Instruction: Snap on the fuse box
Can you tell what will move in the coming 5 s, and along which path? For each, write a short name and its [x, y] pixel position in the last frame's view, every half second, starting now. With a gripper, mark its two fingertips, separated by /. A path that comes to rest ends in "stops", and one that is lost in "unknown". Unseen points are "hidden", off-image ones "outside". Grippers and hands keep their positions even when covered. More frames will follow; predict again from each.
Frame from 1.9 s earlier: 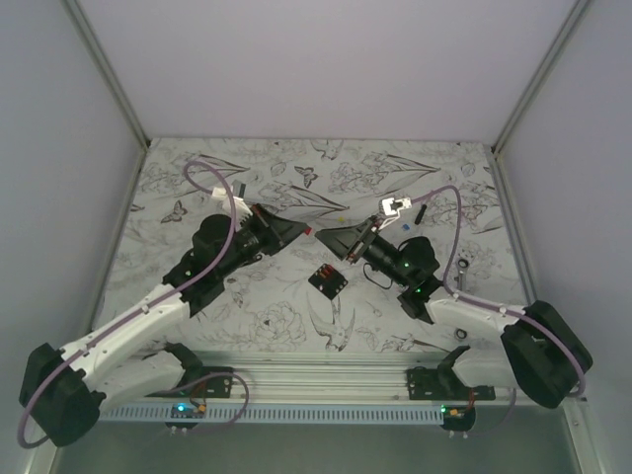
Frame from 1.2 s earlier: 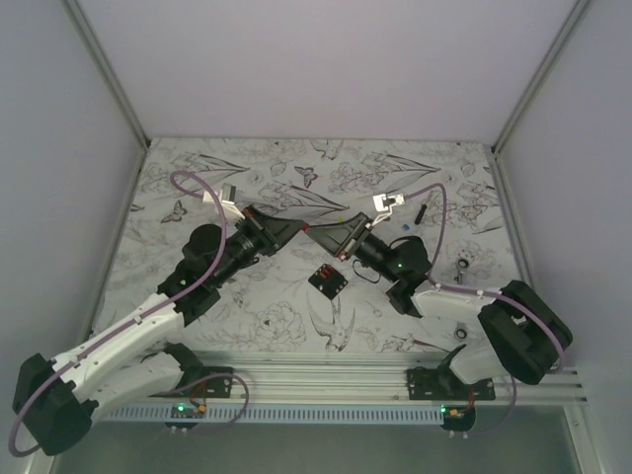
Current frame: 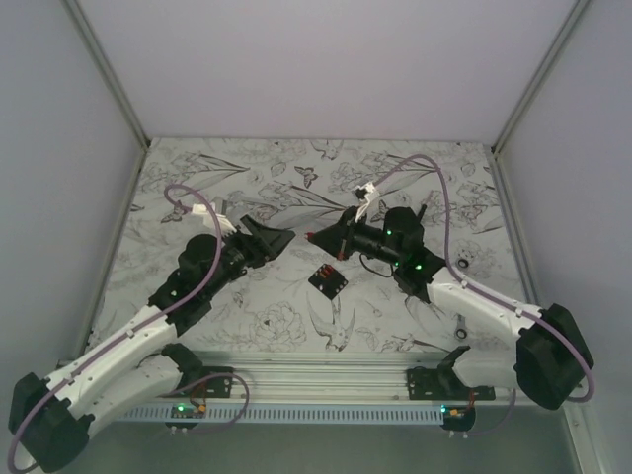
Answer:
robot's left gripper: [278, 237]/[292, 231] [244, 259]/[271, 251] [230, 274]/[259, 260] [230, 279]/[257, 263] stops
robot's right gripper: [310, 237]/[310, 237] [340, 258]/[340, 258] [341, 272]/[341, 272] [340, 274]/[340, 274] stops

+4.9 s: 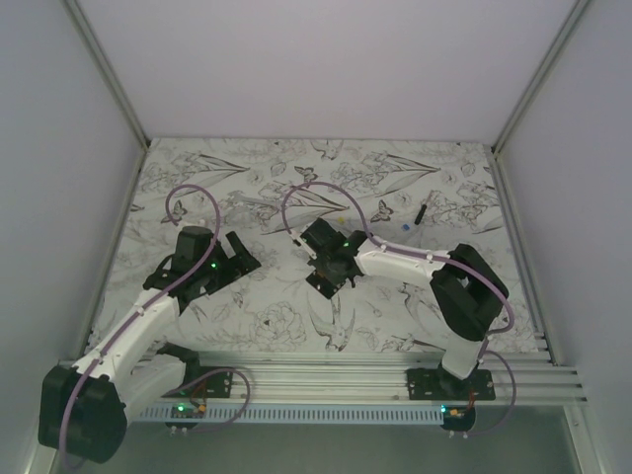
robot's right gripper: [337, 277]/[337, 277] [337, 278]/[337, 278] [341, 276]/[341, 276] [340, 277]/[340, 277] [339, 275]/[339, 275] [341, 287]/[348, 280] [335, 270]/[343, 263] [331, 272]/[337, 267] [335, 270]/[336, 270] [338, 269]/[338, 269] [340, 275]/[340, 275]

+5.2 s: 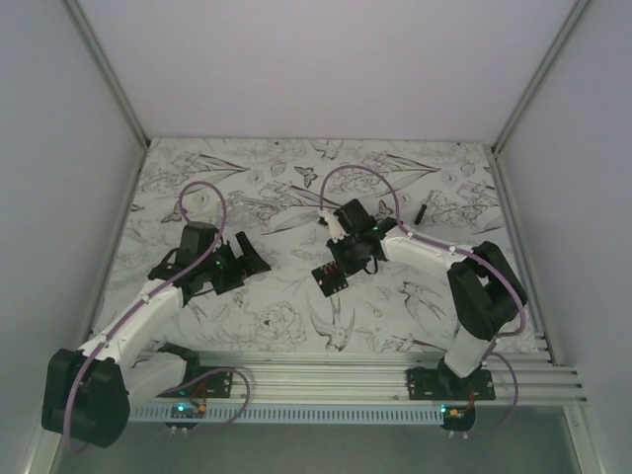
small red fuse: hidden [357, 275] [357, 275] [357, 275] [358, 277] [362, 285] [362, 287] [362, 287] [364, 289] [371, 293] hidden
robot's right gripper: [340, 275]/[342, 274] [344, 274]/[349, 271] [355, 272]/[365, 268] [353, 270]/[360, 266] [353, 268]/[357, 266] [364, 281]/[369, 279] [358, 281]/[373, 275] [360, 279]/[378, 276] [360, 285]/[377, 282] [370, 292]/[388, 289] [373, 298]/[391, 293]

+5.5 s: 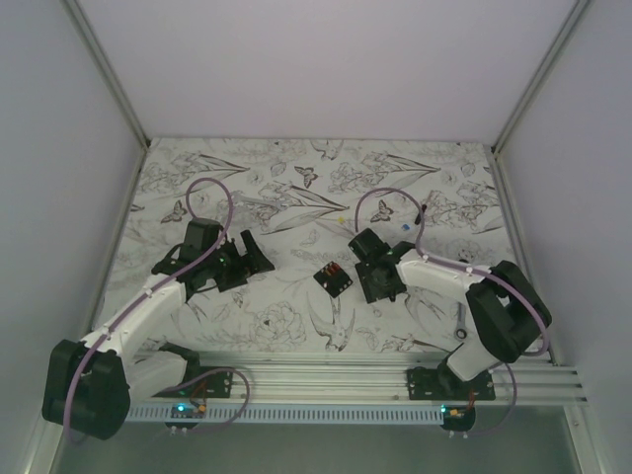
robot's left gripper: [246, 280]/[273, 267] [246, 280]/[273, 267] [247, 280]/[273, 267] [247, 280]/[273, 267] [248, 281]/[274, 267] [266, 277]/[293, 269] [261, 278]/[289, 270] stops
robot's right gripper: [374, 299]/[391, 294] [374, 289]/[391, 284] [376, 289]/[387, 287] [377, 290]/[386, 290] [379, 289]/[384, 289] [368, 276]/[376, 276] [374, 289]/[388, 290] [374, 286]/[386, 288] [374, 289]/[384, 290] [377, 289]/[383, 290] [376, 283]/[380, 284]

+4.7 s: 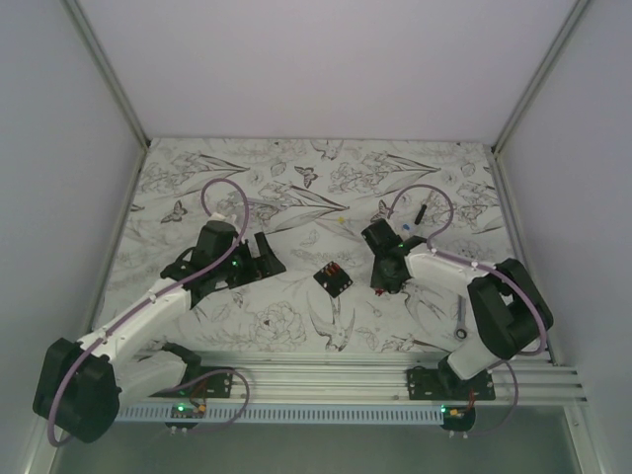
small red fuse: [378, 292] [373, 290] [373, 290] [373, 290] [363, 298] [351, 306] hidden hidden hidden hidden hidden
robot's left gripper: [256, 277]/[284, 267] [262, 280]/[289, 271] [260, 279]/[288, 270] [260, 279]/[287, 270] [264, 281]/[292, 273] [273, 281]/[301, 278] [328, 285]/[346, 297] [352, 296]/[360, 308] [351, 301]/[356, 313] stops
robot's right gripper: [377, 288]/[382, 289] [374, 283]/[379, 284] [371, 280]/[381, 281] [371, 285]/[377, 285] [361, 298]/[364, 298] [347, 303]/[354, 302] [382, 276]/[400, 277] [411, 263]/[440, 274] [411, 261]/[440, 272] [421, 260]/[451, 274] [445, 256]/[474, 276]

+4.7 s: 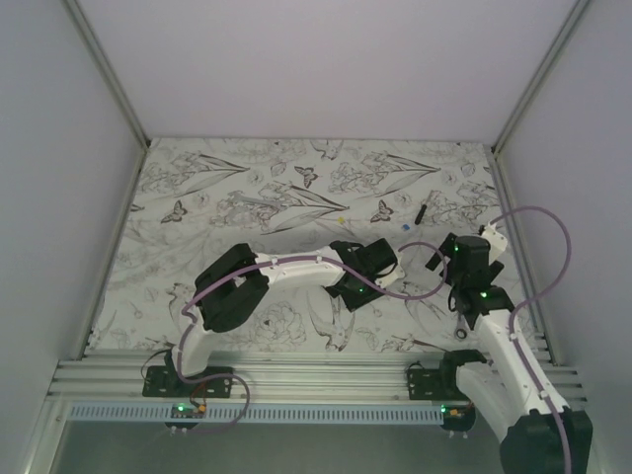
robot's left gripper: [350, 300]/[355, 310] [351, 301]/[355, 310] [353, 303]/[355, 308] [345, 268]/[350, 273] [321, 243]/[327, 244] [325, 238]/[331, 236] [330, 235]/[336, 233] [333, 236]/[338, 234] [328, 237]/[343, 234] [318, 234]/[332, 250] [331, 253]/[335, 263]
robot's right gripper: [437, 258]/[467, 276] [446, 257]/[475, 277] [441, 258]/[471, 277] [417, 256]/[445, 266] [374, 264]/[392, 261] [335, 256]/[348, 245] [328, 245]/[335, 240] [333, 241]/[333, 241] [334, 240]/[334, 240] [334, 242]/[334, 242] [332, 261]/[332, 261]

